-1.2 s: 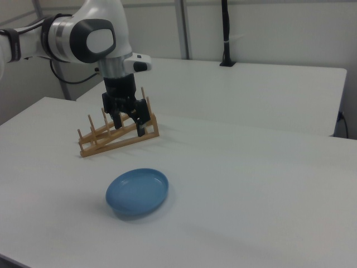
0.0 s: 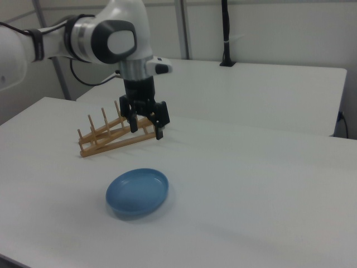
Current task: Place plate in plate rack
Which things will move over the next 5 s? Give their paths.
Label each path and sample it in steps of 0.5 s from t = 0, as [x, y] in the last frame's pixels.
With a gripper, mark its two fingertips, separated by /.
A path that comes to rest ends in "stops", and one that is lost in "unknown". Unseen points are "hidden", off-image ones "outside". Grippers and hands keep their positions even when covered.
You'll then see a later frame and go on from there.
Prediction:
blue plate: [137, 192] [137, 192] [137, 192] [137, 192] [137, 189] [138, 185] [138, 179] [141, 165] [147, 139] [143, 114] [135, 93]
gripper: [160, 138]/[137, 132] [178, 163]/[152, 159] [184, 184]/[158, 181] [182, 190]/[161, 188] [170, 189]/[163, 188] [168, 187]/[164, 186] [169, 179]/[165, 179] [168, 161]/[166, 161] [171, 127]/[169, 128] [167, 98]/[165, 99] [145, 70]/[144, 71]

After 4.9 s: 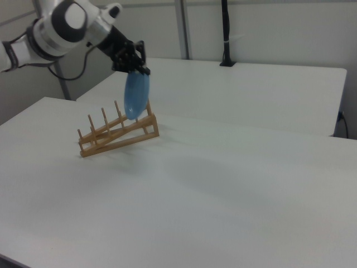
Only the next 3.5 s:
blue plate: [137, 93] [126, 91] [116, 89] [112, 94] [110, 101] [112, 106] stops
gripper: [150, 73]/[148, 74] [123, 61]/[122, 62] [119, 71]/[119, 72] [113, 79]/[113, 80] [112, 86]/[110, 88] [111, 82]/[102, 93] [92, 84]/[78, 82] [95, 101]/[77, 95]

